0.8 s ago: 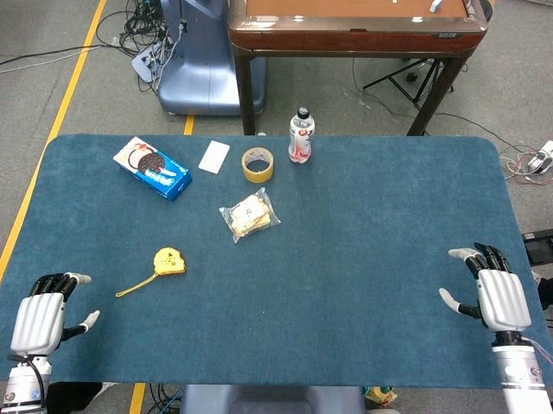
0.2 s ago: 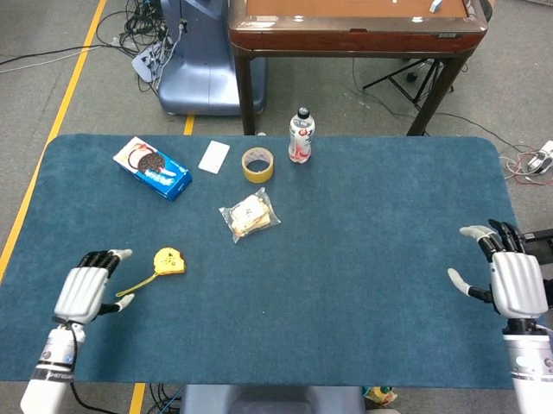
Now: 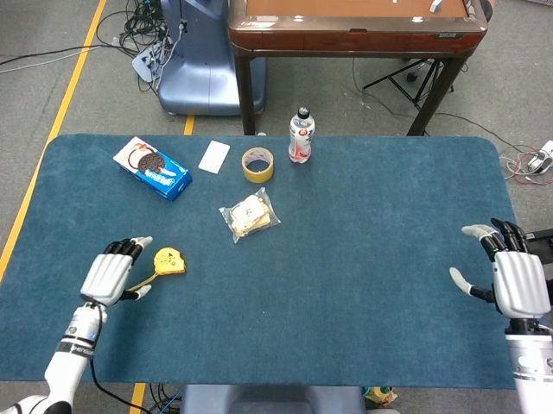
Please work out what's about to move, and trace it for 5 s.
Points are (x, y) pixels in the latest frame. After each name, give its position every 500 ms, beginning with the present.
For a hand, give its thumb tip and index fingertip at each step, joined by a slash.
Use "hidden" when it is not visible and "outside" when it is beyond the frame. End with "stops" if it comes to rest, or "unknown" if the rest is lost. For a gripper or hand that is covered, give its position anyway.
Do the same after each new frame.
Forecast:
yellow tape measure: (169, 261) (169, 261) (169, 261) (171, 260) (190, 253) (211, 248) (224, 243) (233, 239) stops
left robot hand: (150, 286)/(152, 239) (168, 278)/(172, 235) (168, 277)/(170, 242) (170, 273)/(169, 242) (190, 268)/(188, 237) (212, 263)/(208, 230) (226, 259)/(221, 225) (234, 255)/(229, 221) (236, 253)/(231, 220) (237, 253)/(230, 219) (233, 253)/(226, 220)
right robot hand: (450, 269)/(462, 229) (458, 273)/(471, 233) (461, 274)/(474, 235) (461, 274)/(475, 235) (397, 267)/(401, 227) (328, 260)/(324, 221) (286, 256)/(281, 217) (258, 252)/(253, 213) (251, 248)/(246, 210) (248, 243)/(244, 206) (251, 235)/(246, 202)

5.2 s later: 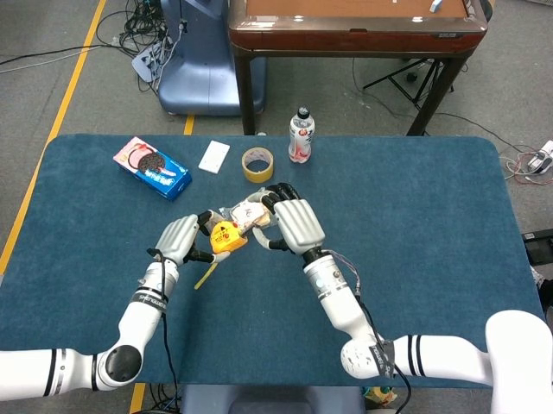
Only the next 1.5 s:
yellow tape measure: (227, 237) (224, 236) (217, 239) (199, 252)
left robot hand: (230, 253)/(223, 219) (226, 252)/(220, 218) (218, 254)/(213, 222) (199, 267)/(194, 235)
right robot hand: (254, 229)/(248, 200) (254, 226)/(257, 221) (263, 221)/(265, 216) (298, 207)/(301, 202)

